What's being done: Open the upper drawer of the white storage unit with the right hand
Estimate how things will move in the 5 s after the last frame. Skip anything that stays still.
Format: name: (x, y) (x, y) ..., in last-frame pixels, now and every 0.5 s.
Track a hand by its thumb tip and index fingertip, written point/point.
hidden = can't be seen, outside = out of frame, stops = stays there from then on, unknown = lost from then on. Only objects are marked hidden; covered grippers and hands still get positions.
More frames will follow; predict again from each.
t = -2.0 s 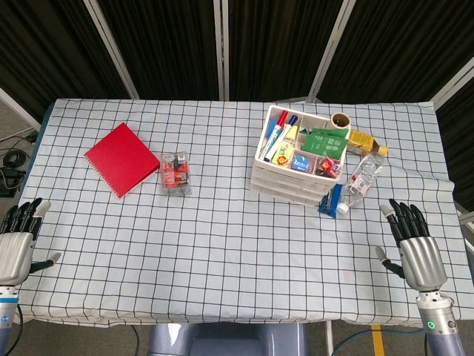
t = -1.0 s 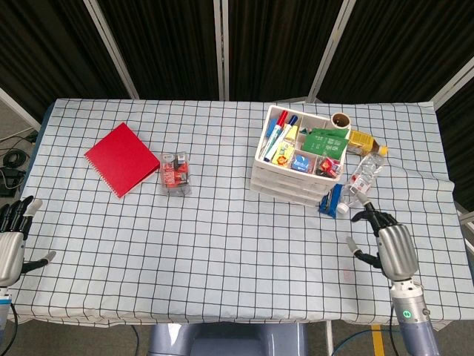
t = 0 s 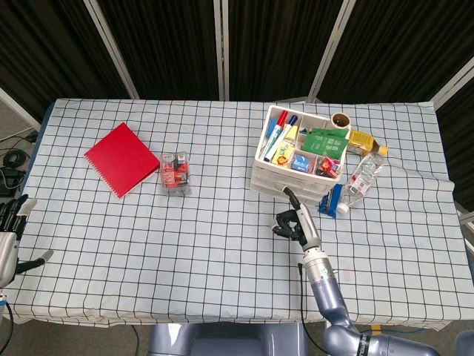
white storage unit: (298, 155) (298, 155) (298, 155) (298, 155) (298, 155) (298, 155) (297, 153) (294, 154) (293, 154) (290, 157) (289, 158)
clear plastic drawer: (295, 162) (295, 162) (295, 162) (295, 162) (295, 162) (295, 162) (294, 161) (290, 162) (286, 167) (282, 176) (280, 180)
small white jar: hidden hidden hidden hidden hidden hidden hidden hidden (295, 187) (292, 194) (291, 198)
right robot hand: (272, 218)/(278, 185) (272, 214)/(283, 184) (272, 214)/(284, 185) (272, 212)/(284, 183) (272, 210)/(284, 181) (274, 209)/(286, 181) (266, 207)/(279, 177) (260, 208)/(273, 178) (257, 214)/(267, 185) (254, 228)/(261, 196) (257, 236)/(262, 202)

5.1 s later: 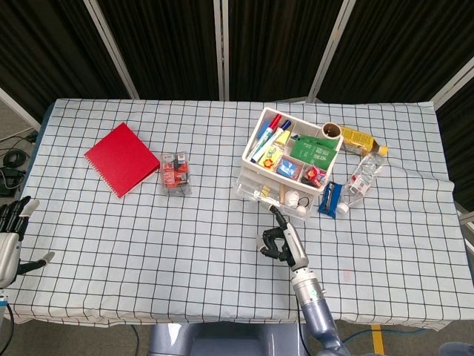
clear plastic drawer: (280, 180) (280, 180) (280, 180) (280, 180) (280, 180) (277, 189) (274, 200) (273, 207) stops
small white jar: (292, 198) (292, 198) (292, 198) (292, 198) (292, 198) (290, 205) (288, 213) (286, 219) stops
right robot hand: (258, 237)/(263, 203) (267, 240)/(273, 203) (286, 242)/(285, 202) (300, 234)/(296, 204) (303, 230)/(300, 205) (299, 229)/(296, 213) (297, 237)/(294, 221) (296, 244)/(291, 227) (293, 244)/(287, 219) (290, 242)/(285, 209) (292, 230)/(290, 205)

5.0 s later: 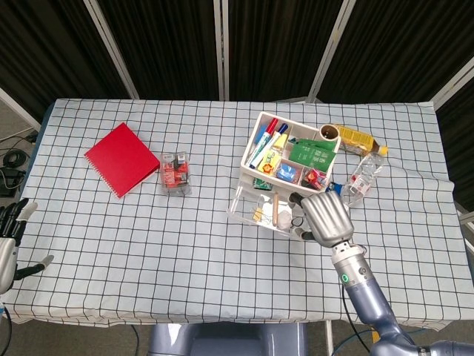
small white jar: (284, 220) (284, 220) (284, 220) (284, 220) (281, 219) (278, 218) (277, 217) (296, 206) (349, 189) (390, 193) (401, 205)
right robot hand: (292, 230)/(290, 205) (290, 230)/(282, 209) (292, 228)/(284, 208) (290, 231)/(281, 210) (286, 228)/(276, 210) (283, 227)/(273, 210) (282, 226)/(274, 210) (299, 213)/(294, 201) (352, 198)/(349, 184) (392, 202)/(392, 189) (401, 213)/(404, 201)

